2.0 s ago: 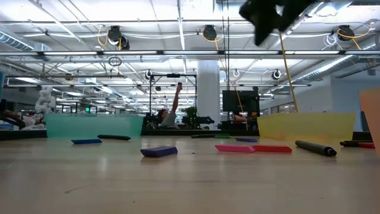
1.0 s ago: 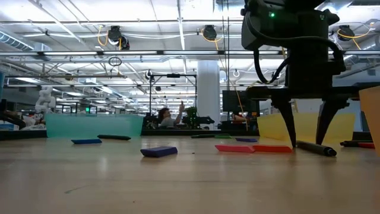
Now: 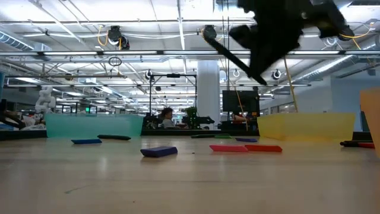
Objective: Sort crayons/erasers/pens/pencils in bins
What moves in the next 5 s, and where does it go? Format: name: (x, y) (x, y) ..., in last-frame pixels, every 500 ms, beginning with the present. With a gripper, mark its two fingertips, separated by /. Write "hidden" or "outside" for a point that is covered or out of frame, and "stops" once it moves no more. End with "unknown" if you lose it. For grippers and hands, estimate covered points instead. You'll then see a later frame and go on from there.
black pen: (362, 143) (362, 143) (362, 143) (362, 143) (362, 143) (362, 143) (362, 143) (363, 143) (365, 143) (363, 143) (353, 142)
robot's left gripper: (65, 0)/outside outside outside outside outside outside outside outside outside outside outside
robot's right gripper: (250, 81)/(249, 81) outside outside outside (249, 24)/(241, 32) outside outside outside outside outside (362, 146)/(348, 144)

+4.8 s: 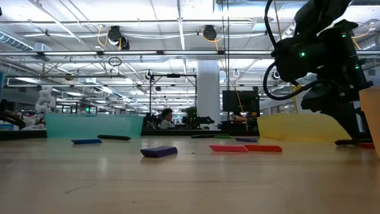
black pen: (359, 142) (343, 142) (260, 86) (183, 17) hidden hidden hidden hidden hidden hidden hidden
robot's left gripper: outside outside (38, 10)/outside outside outside outside outside outside outside (135, 7)/outside (150, 73)/(168, 66)
robot's right gripper: (376, 142)/(361, 141) (354, 148)/(349, 148) (280, 108)/(279, 108) outside outside outside outside/(168, 8) outside outside outside outside

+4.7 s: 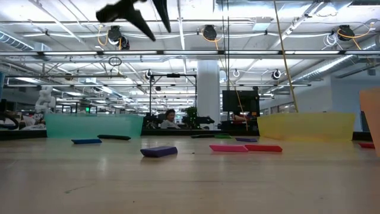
black pen: (114, 137) (114, 137) (114, 137) (112, 137) (113, 126) (129, 71) (145, 16) hidden hidden hidden hidden
robot's left gripper: (154, 39)/(168, 31) (158, 79)/(175, 70) (146, 106)/(164, 103) (108, 143)/(127, 140) (108, 147)/(111, 146) (132, 122)/(135, 122) (158, 38)/(160, 37) outside outside outside (78, 44)/(65, 38)
robot's right gripper: outside outside outside outside outside/(250, 3) outside/(248, 1) (261, 7)/(259, 16) outside outside/(166, 1) (205, 79)/(208, 80) (223, 111)/(224, 110)

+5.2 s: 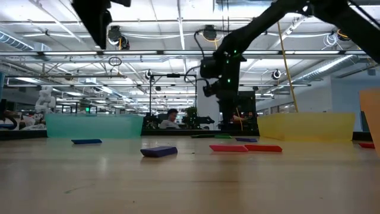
black pen: (210, 136) (210, 136) (212, 136) (212, 129) (201, 101) hidden hidden hidden hidden hidden hidden
robot's left gripper: (102, 50)/(98, 46) (112, 57)/(111, 55) (126, 54)/(127, 52) (125, 50)/(131, 46) (102, 11)/(107, 0) outside outside outside outside outside outside
robot's right gripper: (225, 124)/(227, 123) (217, 127)/(216, 126) (219, 142)/(216, 140) (215, 140)/(215, 140) (195, 90)/(195, 90) outside outside outside outside outside (167, 89)/(156, 94)

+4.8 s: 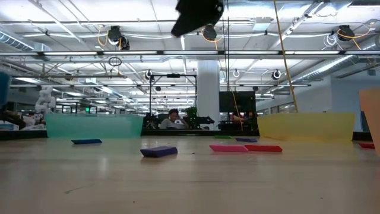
purple eraser: (159, 152) (159, 152) (172, 148) hidden hidden (197, 7) (195, 4) (194, 1) hidden (88, 87) hidden
robot's left gripper: outside outside outside (125, 2)/outside (175, 8)/outside (179, 26)/(185, 1) (189, 21)/(193, 0) outside outside (93, 82)/(93, 82) (84, 121)/(87, 122)
robot's right gripper: (170, 16)/(170, 34) (164, 146)/(145, 139) (173, 166)/(164, 163) (177, 24)/(173, 24) outside (198, 13)/(199, 12) (191, 10)/(191, 10) outside outside outside outside/(170, 2)

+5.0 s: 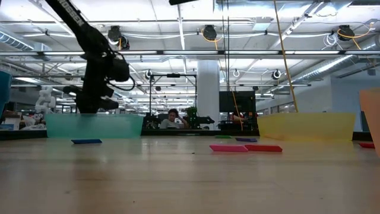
blue eraser: (87, 141) (87, 141) (86, 141) (86, 141) (85, 141) (91, 129) (97, 116) (103, 103) hidden hidden hidden
robot's left gripper: (84, 121)/(87, 122) (87, 104)/(94, 105) (57, 83)/(64, 79) (63, 135)/(78, 136) (80, 147)/(88, 148) (81, 148)/(85, 148) (108, 105)/(111, 105) (104, 102)/(107, 102) (91, 122)/(95, 123) (87, 99)/(100, 97) (86, 74)/(98, 69)
robot's right gripper: outside/(170, 2) (168, 6)/(176, 11) outside outside outside outside outside outside/(180, 2) (167, 71)/(170, 74) (209, 126)/(206, 124) (221, 153)/(218, 144)

